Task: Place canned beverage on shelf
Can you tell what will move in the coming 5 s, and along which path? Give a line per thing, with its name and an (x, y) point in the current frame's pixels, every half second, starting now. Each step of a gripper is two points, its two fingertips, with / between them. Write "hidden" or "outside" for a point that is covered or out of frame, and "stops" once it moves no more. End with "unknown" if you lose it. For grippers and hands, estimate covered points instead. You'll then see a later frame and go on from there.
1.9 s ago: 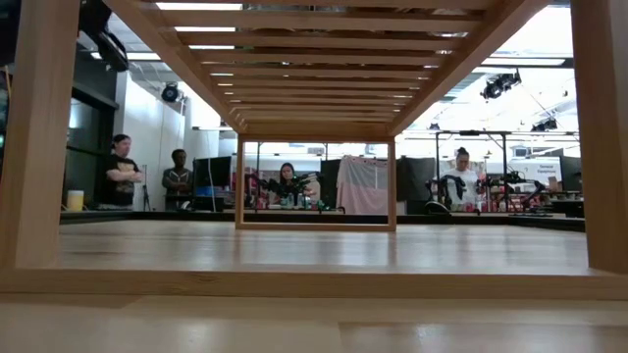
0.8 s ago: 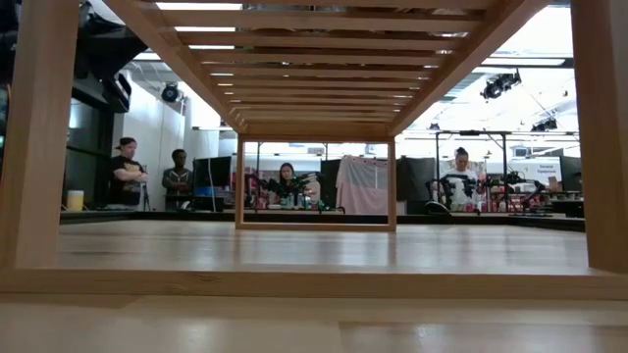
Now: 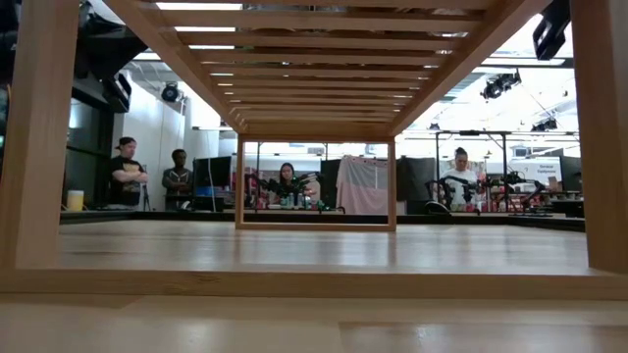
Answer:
right gripper: outside (483, 58)/(486, 62) (486, 78)/(488, 82) stops

